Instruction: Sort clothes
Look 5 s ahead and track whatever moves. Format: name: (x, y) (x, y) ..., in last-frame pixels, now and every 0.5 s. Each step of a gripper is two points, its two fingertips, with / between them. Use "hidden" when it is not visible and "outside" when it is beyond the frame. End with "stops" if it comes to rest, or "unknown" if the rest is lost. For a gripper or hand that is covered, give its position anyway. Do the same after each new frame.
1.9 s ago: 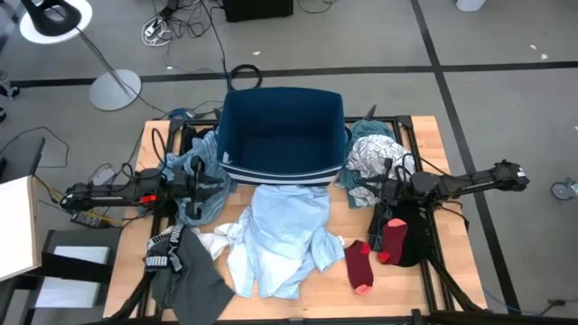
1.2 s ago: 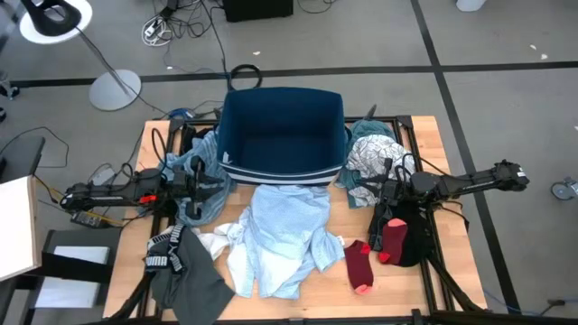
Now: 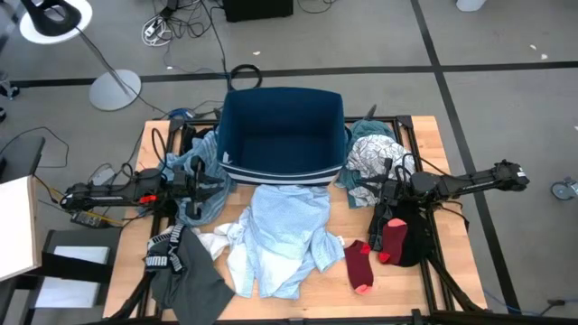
robot's left gripper: (224, 181)/(223, 188) (224, 181)/(223, 188) (224, 181)/(223, 188) (223, 181)/(223, 187) (209, 170)/(208, 178) (202, 155)/(202, 162) (225, 168)/(226, 174) (204, 191)/(207, 197) (194, 214)/(199, 218) (208, 241)/(213, 246) (199, 249)/(203, 254)

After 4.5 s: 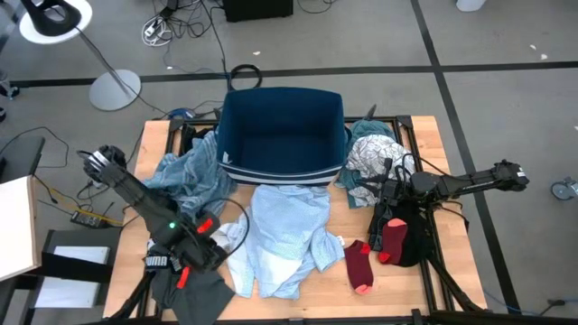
dark grey boxer shorts: (187, 275) (187, 275) (187, 275) (187, 275) (187, 275) (187, 276) (187, 276) (194, 261) (216, 218) (246, 146) (260, 112)
robot's left gripper: (208, 241)/(213, 246) (199, 249)/(203, 254) (198, 255)/(198, 255) (196, 251)/(198, 252) (186, 249)/(191, 252) (186, 255)/(187, 256) (188, 251)/(188, 251) (206, 222)/(206, 222) (224, 169)/(224, 169) (232, 79)/(232, 79) (236, 35)/(236, 35)

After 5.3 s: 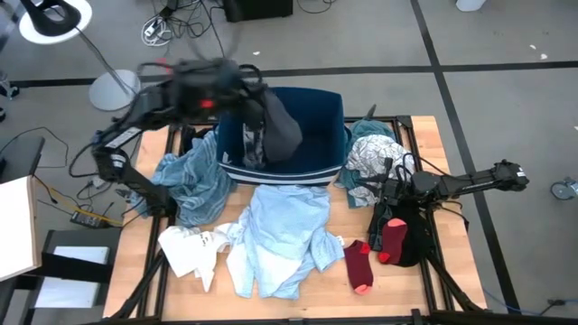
dark grey boxer shorts: (268, 127) (288, 151) stops
robot's left gripper: (267, 86)/(267, 86) (289, 127)/(289, 128) (285, 129)/(288, 134) (277, 130)/(281, 135) (265, 133)/(267, 139) (240, 152)/(242, 158) (233, 170)/(235, 176) (230, 181)/(232, 186) (228, 180)/(230, 185) (228, 180)/(230, 185) (222, 177)/(225, 182)
robot's right gripper: (356, 181)/(356, 180) (356, 181)/(356, 180) (356, 181)/(356, 179) (356, 178)/(357, 176) (357, 176)/(357, 175) (357, 176)/(357, 174) (356, 179)/(356, 178) (362, 174)/(362, 174) (367, 170)/(368, 170) stops

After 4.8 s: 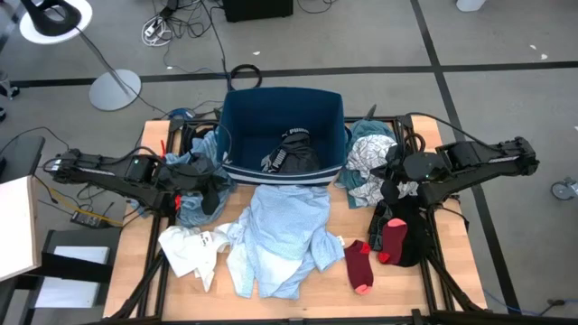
robot's left gripper: (228, 180)/(230, 185) (205, 177)/(210, 181) (202, 194)/(206, 198) (209, 192)/(209, 193) (209, 175)/(209, 175) (204, 166)/(210, 172) (194, 165)/(201, 169) (197, 159)/(204, 164) (198, 165)/(199, 166) (189, 166)/(189, 166) (192, 137)/(192, 137)

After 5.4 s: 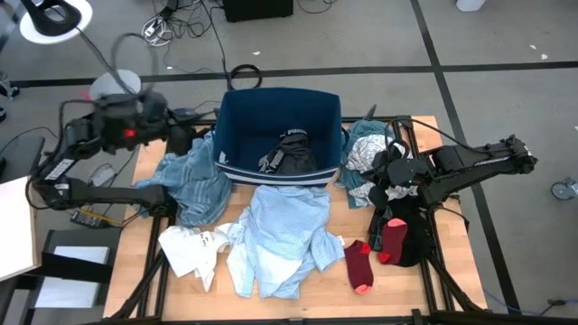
blue striped shirt: (191, 182) (191, 182) (191, 182) (194, 177) (207, 153) (219, 128) (233, 112) (253, 130) (272, 149) (281, 155) (281, 155)
robot's left gripper: (200, 117)/(200, 117) (200, 137)/(203, 140) (188, 155)/(194, 161) (195, 173)/(200, 177) (185, 154)/(185, 154) (182, 92)/(182, 92) (225, 42)/(225, 42) (265, 80)/(265, 80) (263, 127)/(264, 128) (255, 138)/(259, 143) (277, 133)/(281, 138)

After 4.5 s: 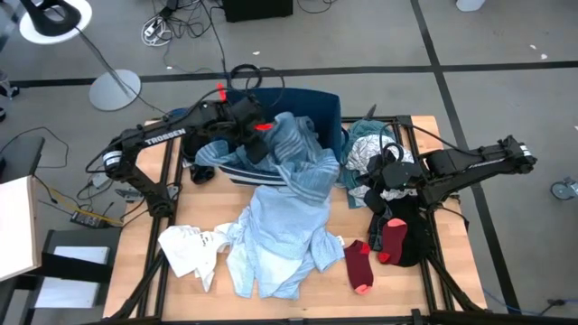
robot's left gripper: (255, 138)/(259, 143) (277, 133)/(281, 138) (280, 153)/(285, 158) (277, 146)/(282, 151) (266, 126)/(270, 132) (235, 138)/(238, 146) (210, 156)/(212, 163) (197, 152)/(200, 157) (208, 158)/(210, 161) (221, 137)/(222, 137) (259, 122)/(259, 122)

